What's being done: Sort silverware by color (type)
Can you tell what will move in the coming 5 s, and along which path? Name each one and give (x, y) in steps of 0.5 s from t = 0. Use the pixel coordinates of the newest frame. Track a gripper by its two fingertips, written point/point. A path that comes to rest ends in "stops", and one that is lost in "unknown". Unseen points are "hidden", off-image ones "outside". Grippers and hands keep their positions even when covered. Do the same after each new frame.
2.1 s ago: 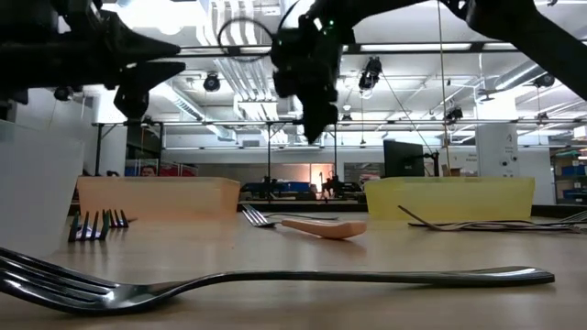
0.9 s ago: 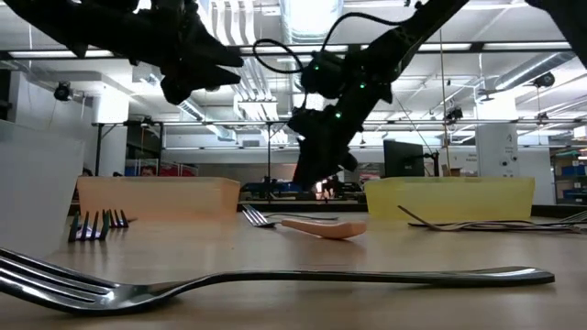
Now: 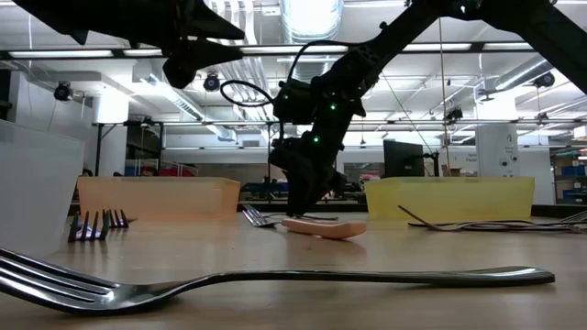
silver metal fork: (289, 216) (294, 206) (299, 196) (301, 183) (291, 159) (275, 140) (257, 125) (260, 123) (262, 120) stops
robot's left gripper: (241, 54)/(242, 39) (236, 40)/(237, 23) (231, 47)/(232, 30) (217, 104)/(223, 93) (219, 114)/(228, 105) (213, 96)/(221, 84) (222, 103)/(230, 91) (220, 102)/(229, 92) (215, 109)/(226, 101) (215, 100)/(225, 92) (222, 90)/(231, 81)
robot's right gripper: (296, 225)/(302, 225) (302, 226)/(302, 226) (306, 203)/(306, 203) (306, 178)/(306, 178) (293, 160)/(293, 160) (265, 130)/(265, 130) (256, 122)/(256, 122) (256, 121)/(256, 121) (261, 117)/(261, 117) (260, 117)/(260, 117) (255, 114)/(255, 114)

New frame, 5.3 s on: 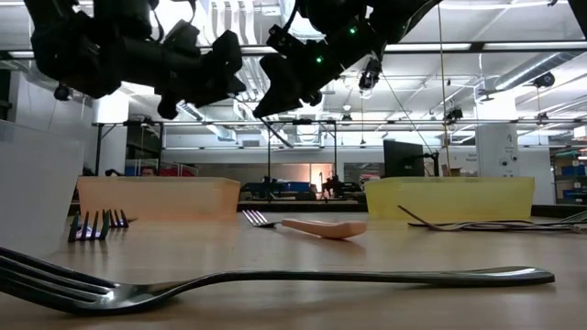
silver metal fork: (259, 117) (260, 116) (260, 115) (261, 112) (252, 108) (227, 105) hidden hidden hidden hidden hidden
robot's left gripper: (238, 91)/(243, 88) (226, 89)/(226, 89) (226, 88)/(226, 88) (229, 89)/(229, 89) (218, 78)/(218, 78) (201, 61)/(201, 61) outside outside outside outside (135, 40)/(142, 38)
robot's right gripper: (256, 114)/(256, 114) (260, 115)/(260, 115) (259, 111)/(259, 111) (256, 107)/(259, 106) (272, 106)/(281, 106) (324, 101)/(329, 102) (334, 113)/(339, 113) (341, 127)/(347, 127) (362, 154)/(366, 152) (372, 165)/(375, 162) (361, 145)/(364, 143)

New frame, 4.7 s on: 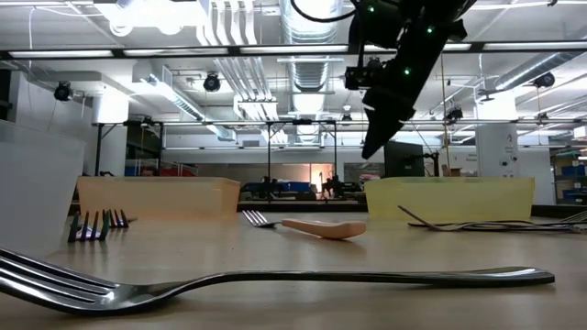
fork with orange handle: (307, 225) (307, 225) (307, 225) (307, 225) (307, 225) (307, 225) (307, 225) (321, 198) (343, 153) (366, 108) (430, 143)
robot's left gripper: outside (146, 69)/(148, 72) (128, 106)/(131, 107) (141, 96)/(148, 95) (135, 81)/(139, 79) (122, 68)/(124, 66) (120, 64)/(121, 61) (120, 64)/(122, 61) (121, 63)/(123, 60) (124, 61)/(126, 58) (127, 55)/(131, 53)
robot's right gripper: (365, 157)/(368, 154) (368, 145)/(371, 143) (380, 150)/(383, 148) (347, 145)/(359, 152) (311, 173)/(329, 186) (294, 183)/(317, 189) (282, 218)/(306, 218) (293, 237)/(307, 234) (298, 210)/(300, 209) (360, 113)/(361, 113) (431, 143)/(432, 142)

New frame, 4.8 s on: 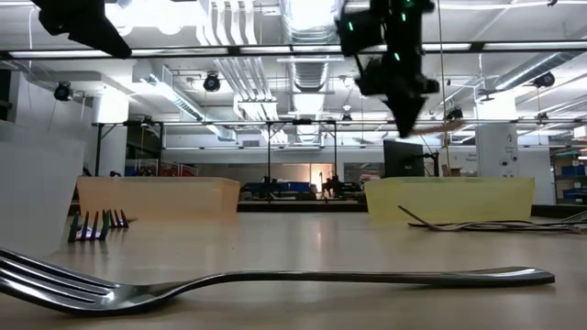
fork with orange handle: (415, 132) (453, 159) (453, 190) hidden hidden hidden hidden hidden hidden hidden hidden
robot's right gripper: (408, 136)/(409, 136) (445, 164)/(446, 164) (444, 169)/(447, 167) (433, 158)/(438, 160) (458, 152)/(460, 154) (504, 174)/(507, 174) (513, 201)/(513, 200) (511, 219)/(509, 216) (500, 216)/(498, 213) (509, 228)/(507, 223) (502, 231)/(502, 228)

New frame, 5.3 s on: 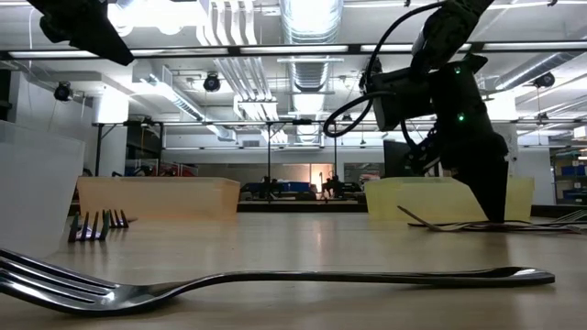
silver metal fork: (499, 221) (496, 221) (451, 210) (330, 144) (284, 99) (251, 88) (229, 91) (210, 89) (211, 89) (195, 93) (167, 132)
robot's left gripper: (128, 63)/(132, 60) (129, 63)/(132, 60) (130, 62)/(134, 59) (153, 74)/(158, 70) (184, 37)/(185, 27) (191, 58)/(197, 44) (198, 69)/(209, 60) (196, 65)/(203, 59) (202, 57)/(202, 57) (192, 66)/(192, 66) (174, 112)/(175, 112)
robot's right gripper: (497, 231)/(498, 228) (499, 230)/(499, 230) (452, 210)/(452, 209) (321, 138)/(321, 138) (263, 80)/(263, 81) (248, 85)/(248, 85) (219, 99)/(219, 98) (209, 89)/(210, 89) (209, 88)/(210, 88) (220, 84)/(228, 84) (252, 105)/(260, 105)

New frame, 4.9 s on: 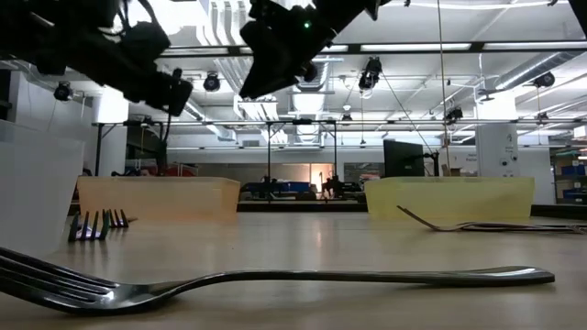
silver metal fork: (169, 125) (160, 160) (152, 162) (140, 175) hidden hidden hidden hidden hidden hidden hidden
robot's left gripper: (176, 101)/(176, 101) (165, 133)/(166, 134) (159, 130)/(166, 137) (154, 108)/(162, 118) (177, 114)/(187, 121) (224, 136)/(230, 133) (241, 111)/(242, 101) stops
robot's right gripper: (245, 96)/(253, 97) (300, 123)/(306, 122) (395, 100)/(398, 99) (409, 84)/(413, 84) (407, 85)/(412, 84) (446, 114)/(450, 117) (556, 165)/(558, 164) (562, 207)/(565, 206) (545, 219)/(550, 216) (534, 240)/(538, 235) (532, 244)/(533, 242)

